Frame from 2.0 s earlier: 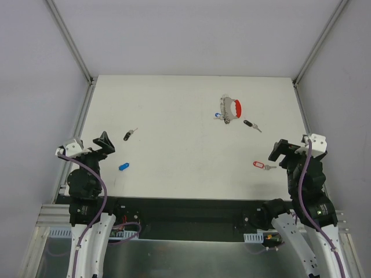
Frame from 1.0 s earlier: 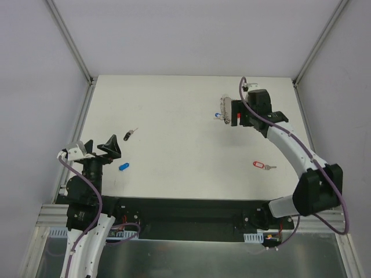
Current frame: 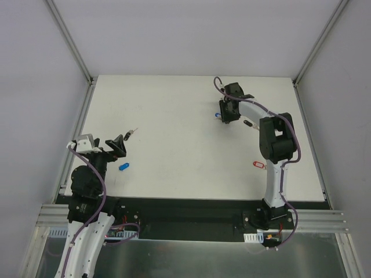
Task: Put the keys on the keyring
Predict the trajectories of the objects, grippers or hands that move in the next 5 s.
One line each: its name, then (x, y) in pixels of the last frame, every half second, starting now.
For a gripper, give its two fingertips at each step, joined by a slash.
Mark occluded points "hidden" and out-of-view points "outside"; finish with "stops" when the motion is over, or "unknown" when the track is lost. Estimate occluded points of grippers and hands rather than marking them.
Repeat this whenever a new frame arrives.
metal keyring holder with red handle: (230, 109) (223, 137) (216, 165) (216, 165) (216, 165) (216, 165) (216, 165) (216, 164) (216, 154) (208, 144) (209, 146)
robot's left gripper: (98, 137)/(120, 134) (108, 129)/(130, 127) (117, 112)/(139, 112) (127, 113)/(149, 118) (125, 111)/(148, 117) (124, 112)/(147, 117) (124, 112)/(147, 117) (124, 112)/(147, 117) (124, 111)/(147, 117) (144, 114)/(163, 128) (164, 116)/(177, 134)
robot's right gripper: (224, 121)/(229, 120) (225, 135)/(225, 135) (205, 166)/(211, 163) (205, 163)/(211, 160) (199, 174)/(204, 170) (207, 162)/(211, 159) (208, 167)/(211, 166) (208, 167)/(208, 167) (213, 147)/(213, 147) (212, 135)/(212, 135) (215, 136)/(215, 136)

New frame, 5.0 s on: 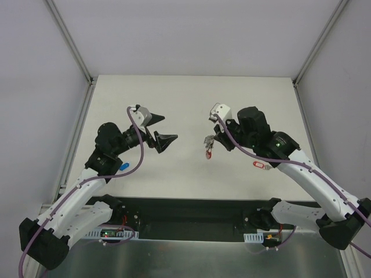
metal keyring holder with red handle: (209, 147) (202, 151) (198, 153) (200, 154) (198, 159) (200, 161) (199, 159) (198, 155) (195, 153) (191, 154) (192, 154)
robot's left gripper: (165, 116)/(177, 134) (178, 115)/(185, 132) (185, 120)/(189, 135) (193, 134)/(193, 146) (198, 143)/(198, 146) (199, 150)/(199, 150) (195, 151)/(195, 152) (195, 144)/(195, 145) (195, 140)/(195, 140) (195, 141)/(195, 141) (197, 143)/(197, 143)
robot's right gripper: (215, 137)/(215, 137) (207, 140)/(207, 140) (201, 144)/(201, 144) (200, 146)/(200, 146) (199, 148)/(199, 148) (199, 151)/(199, 151) (202, 143)/(206, 133) (198, 142)/(200, 136) (196, 143)/(198, 137) (195, 146)/(197, 141) (196, 147)/(197, 143)

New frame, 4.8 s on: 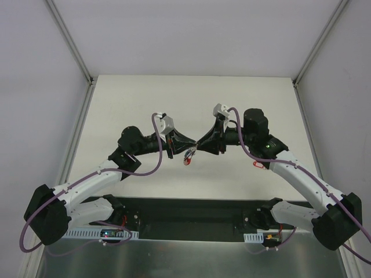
metal keyring holder with red handle: (190, 155) (194, 153) (195, 153) (195, 154) (195, 154) (196, 154) (197, 155) (197, 158) (197, 162) (199, 164) (198, 165)
robot's left gripper: (197, 143)/(197, 143) (194, 143)/(194, 143) (193, 142)/(193, 143) (194, 142)/(194, 143) (195, 141)/(195, 141) (196, 140)/(196, 140) (193, 139)/(194, 143) (186, 139)/(189, 149) (191, 140)/(193, 148) (197, 148)/(198, 152) (199, 152)/(199, 153)
robot's right gripper: (196, 147)/(197, 143) (199, 147)/(201, 141) (200, 144)/(201, 139) (198, 143)/(199, 137) (196, 143)/(196, 139) (195, 143)/(195, 142) (197, 144)/(197, 144) (202, 147)/(202, 147) (206, 154)/(206, 154) (202, 156)/(202, 156) (200, 155)/(200, 155)

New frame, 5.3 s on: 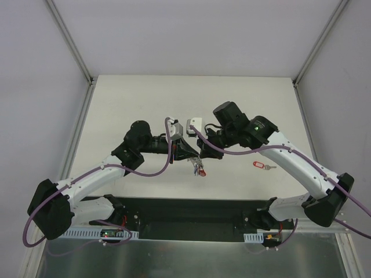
metal keyring holder with red handle: (198, 166) (195, 158) (191, 150) (191, 145) (193, 145) (196, 146) (197, 151) (197, 153) (197, 155) (197, 152) (197, 149)
robot's left gripper: (199, 153)/(199, 154) (194, 146)/(194, 146) (191, 137)/(191, 137) (190, 134)/(191, 134) (188, 134)/(188, 135) (182, 136)/(186, 141) (191, 135)/(193, 143) (194, 145)/(194, 150) (194, 147)/(194, 148) (194, 144)/(194, 145) (191, 139)/(191, 139)
robot's right gripper: (200, 156)/(200, 156) (206, 148)/(207, 143) (196, 152)/(202, 138) (189, 149)/(197, 138) (193, 145)/(194, 144) (197, 144)/(198, 143) (199, 152)/(200, 150) (199, 154)/(200, 152) (199, 155)/(200, 154) (200, 154)/(201, 152) (199, 149)/(200, 147)

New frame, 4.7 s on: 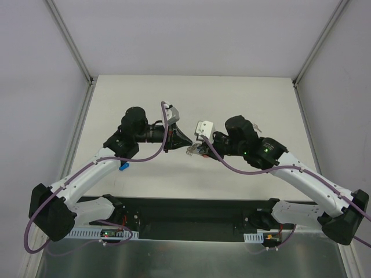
robot's left gripper: (192, 141)/(192, 141) (191, 139)/(192, 139) (192, 137)/(192, 138) (190, 135)/(190, 135) (186, 134)/(187, 135) (186, 136)/(186, 136) (183, 141)/(187, 147) (188, 140)/(189, 149) (192, 147)/(191, 152) (192, 149)/(192, 149) (189, 142)/(189, 142)

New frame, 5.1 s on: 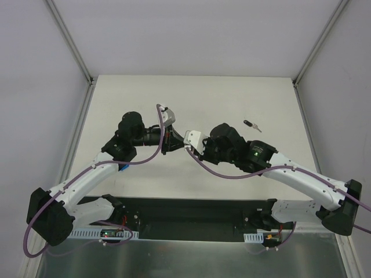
robot's left gripper: (190, 142)/(190, 143) (186, 144)/(188, 148) (192, 147)/(192, 151) (192, 149)/(192, 149) (186, 140)/(187, 140) (184, 137)/(184, 138) (182, 135)/(184, 136) (183, 140)/(186, 143) (186, 140)/(188, 144) (190, 141)/(191, 147) (191, 146)/(191, 149)

